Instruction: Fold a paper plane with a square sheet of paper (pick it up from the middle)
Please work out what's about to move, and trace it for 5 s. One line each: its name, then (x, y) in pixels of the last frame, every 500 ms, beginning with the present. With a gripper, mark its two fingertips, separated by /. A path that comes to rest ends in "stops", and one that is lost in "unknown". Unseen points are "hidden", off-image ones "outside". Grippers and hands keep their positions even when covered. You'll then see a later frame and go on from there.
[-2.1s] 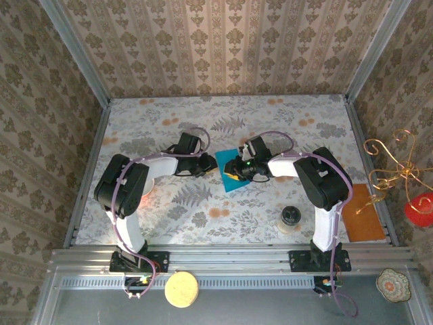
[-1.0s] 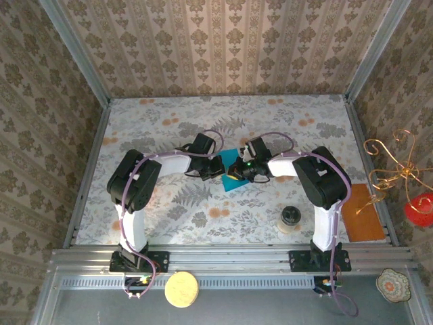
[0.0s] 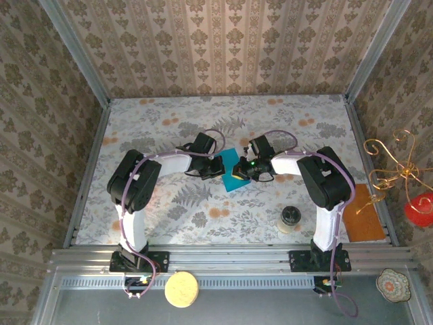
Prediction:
robot's left gripper: (223, 173)/(223, 173) (231, 175)/(232, 175) (231, 186)/(231, 186) (235, 180)/(235, 180) (232, 185)/(233, 185) (231, 187)/(231, 187) (224, 198)/(224, 198) (229, 186)/(229, 185) stops

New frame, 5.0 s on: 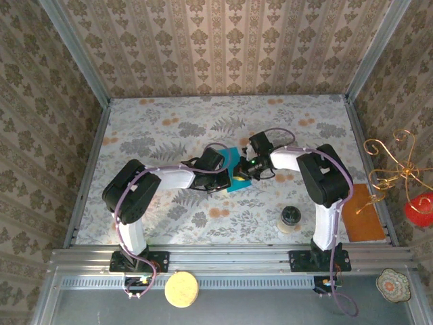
robot's left gripper: (228, 186)/(229, 186) (228, 185)/(229, 185) (225, 186)/(225, 186) (229, 183)/(231, 183) (229, 182)/(229, 182) (233, 178)/(234, 178) (234, 182)/(235, 181) (231, 187)/(231, 187) (220, 197)/(221, 197) (228, 180)/(228, 180) (232, 183)/(232, 183)
robot's right gripper: (235, 176)/(235, 176) (244, 160)/(244, 160) (249, 159)/(252, 161) (241, 175)/(244, 176) (235, 169)/(236, 169) (234, 172)/(236, 173) stops

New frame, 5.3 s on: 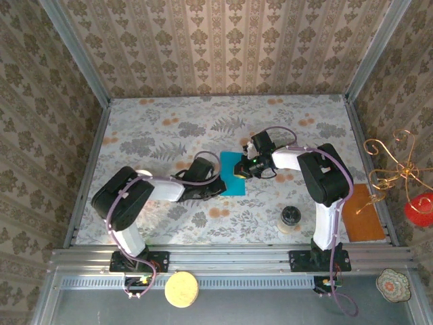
teal sheet of paper: (232, 173) (233, 173) (234, 173) (233, 172) (233, 172) (233, 172) (233, 172) (231, 166) (223, 147) (221, 141) (222, 140)
robot's left gripper: (225, 189)/(226, 189) (221, 181)/(223, 180) (224, 174)/(227, 173) (223, 176)/(226, 174) (223, 175)/(226, 173) (223, 175)/(226, 173) (223, 175)/(226, 173) (213, 171)/(218, 166) (209, 161)/(219, 152) (217, 154)/(222, 149) (219, 150)/(220, 148)
robot's right gripper: (236, 174)/(236, 174) (234, 170)/(238, 172) (242, 169)/(249, 173) (241, 175)/(247, 179) (237, 174)/(242, 177) (234, 174)/(238, 177) (231, 172)/(234, 174) (232, 165)/(232, 165) (226, 144)/(227, 145) (225, 141)/(226, 142) (227, 139)/(229, 142)

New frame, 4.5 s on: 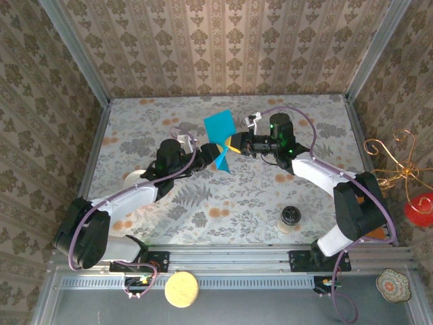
teal sheet of paper: (221, 141) (222, 140) (210, 140) (205, 152) (206, 159) (207, 163) (208, 166) (208, 166) (214, 168) (225, 171) (227, 171)
robot's left gripper: (217, 154)/(222, 149) (219, 150)/(220, 148) (209, 152)/(210, 152) (197, 153)/(199, 153) (208, 165)/(213, 167) (196, 162)/(210, 159) (160, 176)/(175, 165) (159, 177)/(176, 163) (166, 176)/(184, 164) (192, 181)/(210, 173) (203, 185)/(215, 179)
robot's right gripper: (225, 141)/(226, 142) (227, 139)/(229, 142) (243, 137)/(250, 143) (261, 135)/(278, 141) (266, 135)/(286, 140) (259, 139)/(279, 144) (207, 176)/(216, 175) (201, 184)/(209, 183) (221, 193)/(229, 190) (232, 174)/(240, 175) (232, 174)/(238, 175)

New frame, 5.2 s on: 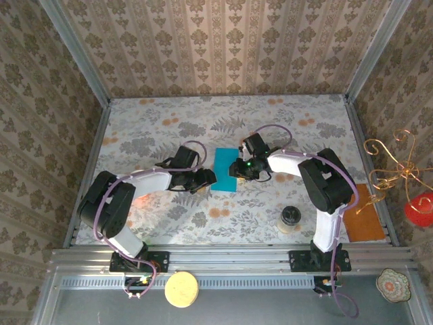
teal sheet of paper: (225, 169) (225, 169) (225, 169) (226, 169) (224, 168) (219, 166) (214, 163) (214, 163) (214, 163) (216, 168) (218, 173)
robot's left gripper: (205, 186)/(215, 181) (211, 186)/(216, 183) (214, 179)/(218, 177) (216, 175)/(219, 172) (217, 174)/(218, 173) (210, 167)/(210, 167) (206, 169)/(206, 169) (206, 170)/(207, 169) (207, 170)/(208, 169) (201, 168)/(204, 164) (208, 165)/(212, 162)
robot's right gripper: (232, 174)/(238, 175) (232, 174)/(238, 175) (232, 174)/(238, 175) (232, 174)/(238, 175) (232, 172)/(240, 174) (228, 170)/(242, 168) (210, 185)/(222, 174) (211, 184)/(219, 174) (214, 179)/(217, 174) (215, 179)/(216, 178) (221, 191)/(222, 190)

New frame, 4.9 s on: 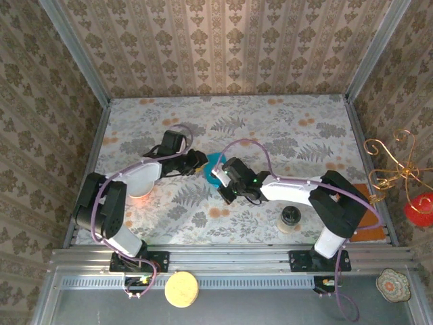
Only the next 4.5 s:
teal sheet of paper: (217, 172) (219, 175) (221, 178) stops
robot's left gripper: (203, 165)/(208, 162) (216, 168)/(218, 167) (216, 172)/(217, 171) (217, 172)/(218, 171) (218, 172)/(218, 172) (218, 172)/(219, 172) (215, 170)/(217, 170) (215, 179)/(216, 178) (220, 185)/(221, 184) (219, 186)/(220, 185)
robot's right gripper: (221, 188)/(221, 188) (223, 193)/(223, 193) (228, 186)/(228, 186) stops

